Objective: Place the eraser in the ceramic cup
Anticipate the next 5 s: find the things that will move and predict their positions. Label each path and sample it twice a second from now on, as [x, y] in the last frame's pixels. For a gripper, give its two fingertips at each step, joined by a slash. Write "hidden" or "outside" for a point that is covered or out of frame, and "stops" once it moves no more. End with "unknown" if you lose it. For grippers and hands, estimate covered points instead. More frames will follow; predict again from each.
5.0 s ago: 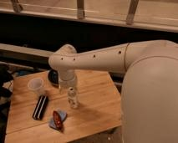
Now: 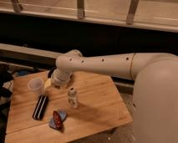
black eraser with white stripes: [41, 107] [41, 107] [41, 107] [41, 108] [40, 108] [40, 108] [40, 108] [40, 108] [40, 108] [41, 108] [44, 110]
robot's right gripper: [46, 90]/[63, 90] [44, 91]/[61, 90] [32, 99]/[49, 96] [33, 100]/[50, 97] [31, 103]/[48, 99] [32, 104]/[49, 100] [32, 101]/[48, 97] [34, 99]/[50, 95] [32, 101]/[48, 98] [32, 103]/[48, 97] [33, 107]/[49, 100]

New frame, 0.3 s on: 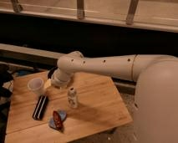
black eraser with white stripes: [41, 107] [41, 107] [41, 108] [41, 108] [40, 108] [40, 108] [40, 108] [40, 108] [40, 108] [43, 109] [44, 109]
robot's right gripper: [46, 91]/[62, 90] [35, 95]/[52, 93] [31, 100]/[48, 97] [31, 103]/[48, 99] [32, 105]/[49, 101] [32, 102]/[48, 98] [33, 99]/[49, 95] [32, 102]/[48, 98] [32, 102]/[48, 97] [33, 105]/[48, 99] [35, 107]/[50, 101]

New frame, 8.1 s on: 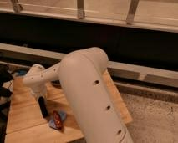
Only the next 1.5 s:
black eraser with white stripes: [43, 107] [43, 97] [42, 87] [41, 78]
robot's right gripper: [41, 100]/[42, 99] [39, 91]/[40, 90] [45, 78]/[46, 78] [41, 69]/[43, 68]

